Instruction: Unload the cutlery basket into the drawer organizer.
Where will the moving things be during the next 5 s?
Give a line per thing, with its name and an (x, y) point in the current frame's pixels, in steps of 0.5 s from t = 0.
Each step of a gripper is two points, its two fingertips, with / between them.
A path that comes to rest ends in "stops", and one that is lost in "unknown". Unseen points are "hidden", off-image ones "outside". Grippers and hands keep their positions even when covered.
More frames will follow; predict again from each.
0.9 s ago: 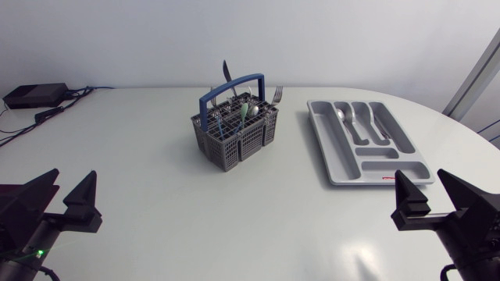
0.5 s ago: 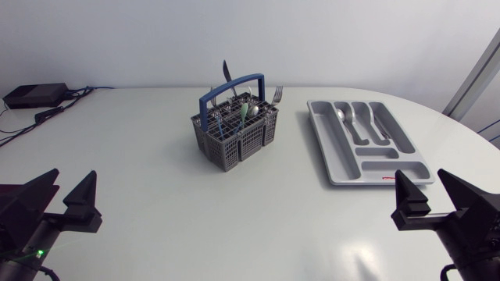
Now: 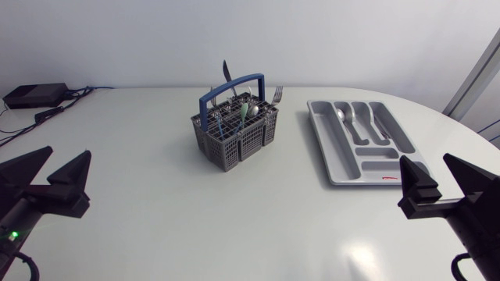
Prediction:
gray cutlery basket with blue handle: (234, 128) (234, 128) (234, 128) (233, 134) (231, 145) (228, 153) (226, 154) (225, 154) (227, 152) stops
blue plastic utensil: (221, 132) (221, 132) (221, 132) (216, 139) (208, 150) (201, 159) (197, 161) (195, 161) (193, 157) stops
robot's left gripper: (58, 153)/(103, 159) (119, 116)/(155, 123) (180, 120)/(204, 133) (199, 111)/(216, 121) (207, 121)/(212, 125) (190, 137)/(197, 144) (150, 156)/(161, 168) (179, 159)/(182, 162) (184, 146)/(187, 148) (189, 139)/(192, 141) (164, 133)/(170, 137)
robot's right gripper: (398, 158)/(444, 157) (367, 143)/(407, 139) (336, 155)/(369, 143) (319, 164)/(347, 150) (304, 153)/(330, 140) (288, 140)/(312, 132) (280, 141)/(299, 135) (274, 135)/(276, 135) (270, 150)/(271, 149) (271, 155)/(272, 155) (279, 149)/(290, 146)

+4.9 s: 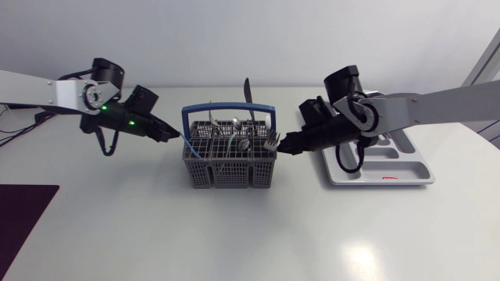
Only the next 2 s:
robot's left gripper: (180, 138)/(184, 141) (155, 133)/(164, 144) (183, 134)/(189, 147) (188, 140)/(192, 147) (191, 142)/(192, 143)
robot's right gripper: (276, 151)/(281, 150) (281, 149)/(303, 140) (276, 158)/(299, 147) (274, 162)/(297, 150) (273, 165)/(296, 152)

